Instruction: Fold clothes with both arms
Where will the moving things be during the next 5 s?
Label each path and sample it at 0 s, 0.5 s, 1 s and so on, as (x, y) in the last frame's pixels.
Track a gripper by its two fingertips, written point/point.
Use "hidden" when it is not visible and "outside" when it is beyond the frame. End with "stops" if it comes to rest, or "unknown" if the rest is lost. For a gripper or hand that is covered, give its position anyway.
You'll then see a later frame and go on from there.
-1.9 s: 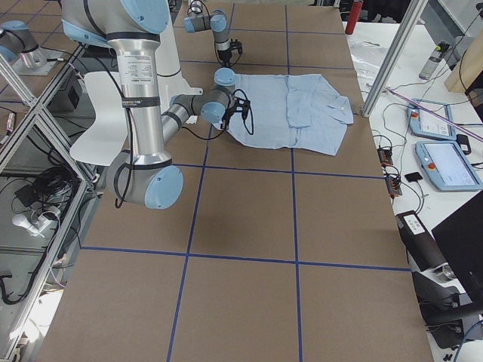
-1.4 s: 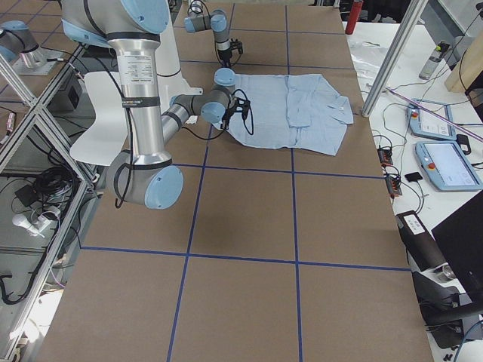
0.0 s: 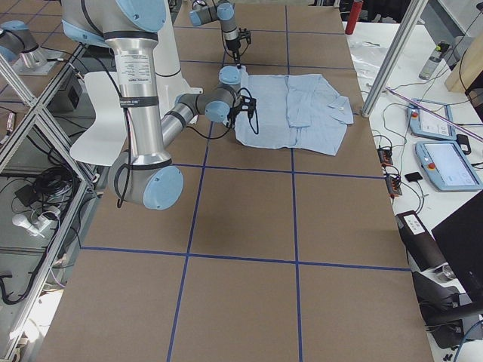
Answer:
light blue shirt: (290, 112) (291, 112) (291, 112) (292, 112) (295, 112) (297, 112) (300, 111) (306, 110) (310, 109) stops
robot's left gripper: (239, 69)/(239, 69) (241, 68)/(241, 68) (240, 68)/(240, 68) (240, 69)/(240, 69) (244, 67)/(244, 67) (256, 60)/(256, 60) (273, 56)/(273, 56) (290, 53)/(290, 53) (303, 57)/(303, 57) (309, 57)/(309, 57) (314, 62)/(314, 62)
robot's right gripper: (233, 127)/(233, 127) (235, 128)/(235, 128) (237, 130)/(237, 130) (241, 129)/(241, 129) (244, 128)/(244, 128) (250, 126)/(250, 126) (272, 119)/(272, 119) (295, 118)/(295, 118) (315, 114)/(315, 114) (327, 117)/(327, 117) (331, 124)/(331, 124)

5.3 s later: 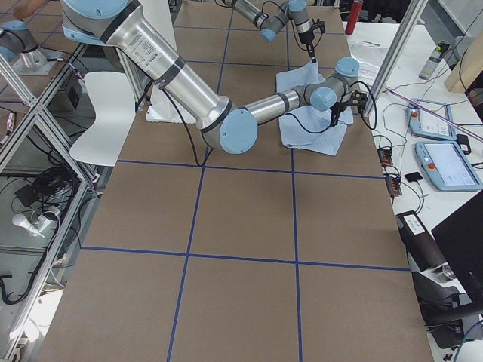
light blue shirt: (312, 111) (312, 112) (312, 114) (312, 114) (312, 114) (312, 114) (312, 114) (311, 115) (309, 117) (294, 123) (278, 128)
robot's left gripper: (314, 63)/(314, 63) (315, 63)/(315, 63) (314, 60)/(314, 64) (313, 56)/(314, 62) (310, 53)/(311, 59) stops
robot's right gripper: (332, 125)/(332, 125) (332, 124)/(332, 124) (332, 125)/(332, 128) (327, 121)/(325, 134) (304, 128)/(302, 144) (290, 136)/(288, 152) (286, 138)/(284, 150) (285, 145)/(285, 146) (280, 146)/(280, 146) (252, 146)/(252, 146) (209, 131)/(209, 131)

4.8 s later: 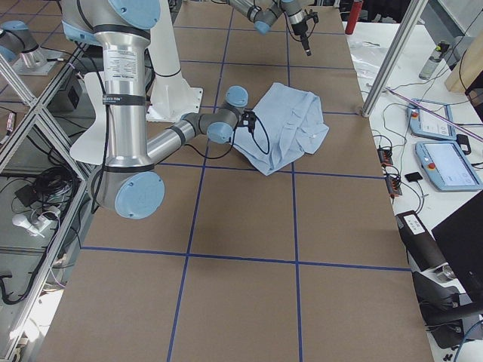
light blue shirt: (283, 127) (271, 129) (259, 131) (250, 132) stops
robot's left gripper: (308, 51)/(309, 56) (307, 51)/(308, 56) (303, 52)/(304, 57) (284, 65)/(288, 68) (267, 77)/(272, 83) (263, 83)/(269, 89) (262, 85)/(268, 91) (262, 87)/(267, 93) (261, 89)/(265, 94) (262, 92)/(262, 92) (265, 90)/(265, 90)
robot's right gripper: (226, 138)/(226, 138) (193, 128)/(193, 128) (192, 121)/(193, 129) (221, 109)/(222, 127) (236, 112)/(237, 130) stops

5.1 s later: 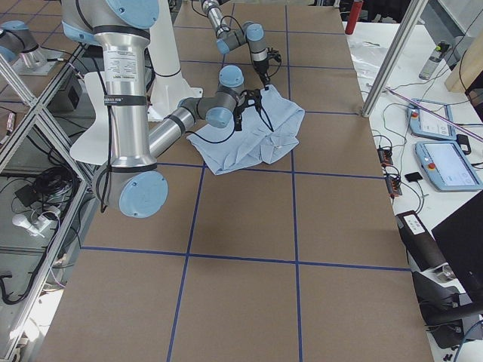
light blue shirt: (251, 131) (262, 127) (273, 122) (281, 119) stops
robot's left gripper: (267, 90)/(267, 90) (291, 91)/(291, 92) (317, 90)/(317, 90) (328, 93)/(328, 93) (328, 92)/(330, 94) (319, 83)/(323, 88) (302, 68)/(305, 72) (282, 54)/(285, 58) (276, 56)/(277, 61) (274, 58)/(276, 62) (272, 60)/(274, 65)
robot's right gripper: (238, 111)/(239, 129) (239, 111)/(240, 129) (240, 111)/(241, 129) (241, 112)/(242, 130) (243, 112)/(244, 129) (246, 111)/(247, 128) (245, 104)/(247, 120) (241, 111)/(244, 123) (239, 119)/(243, 131) (237, 123)/(242, 135) (240, 126)/(244, 137)

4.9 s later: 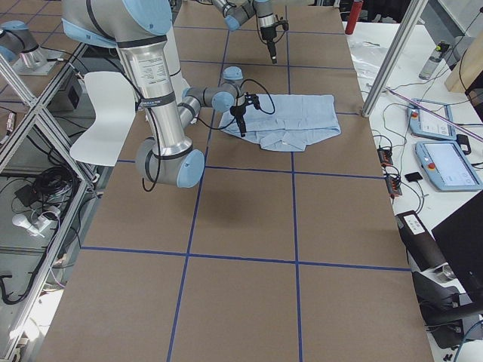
robot's left gripper: (273, 60)/(274, 64) (269, 63)/(271, 68) (268, 64)/(270, 68) (269, 64)/(270, 69) (269, 65)/(270, 69) (269, 66)/(271, 70) (269, 66)/(271, 70) (269, 66)/(270, 70) (269, 66)/(270, 70) (259, 72)/(261, 75) (237, 84)/(240, 89)
robot's right gripper: (239, 125)/(243, 136) (242, 131)/(247, 142) (237, 146)/(241, 157) (244, 135)/(250, 146) (258, 122)/(264, 132) (261, 125)/(269, 134) (264, 129)/(272, 138) (271, 144)/(280, 152) (279, 152)/(289, 161) (276, 141)/(285, 153) (266, 134)/(272, 148)

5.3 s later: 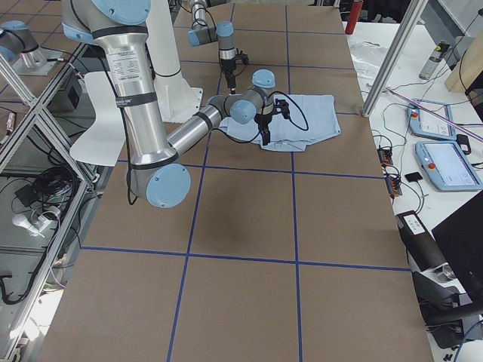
robot's right gripper: (260, 130)/(265, 145) (257, 126)/(260, 141) (256, 126)/(260, 141) (256, 126)/(260, 141) (256, 126)/(260, 141) (256, 126)/(260, 141) (256, 126)/(260, 141) (256, 126)/(260, 141) (256, 126)/(259, 141) (253, 124)/(255, 139) (245, 113)/(243, 127)

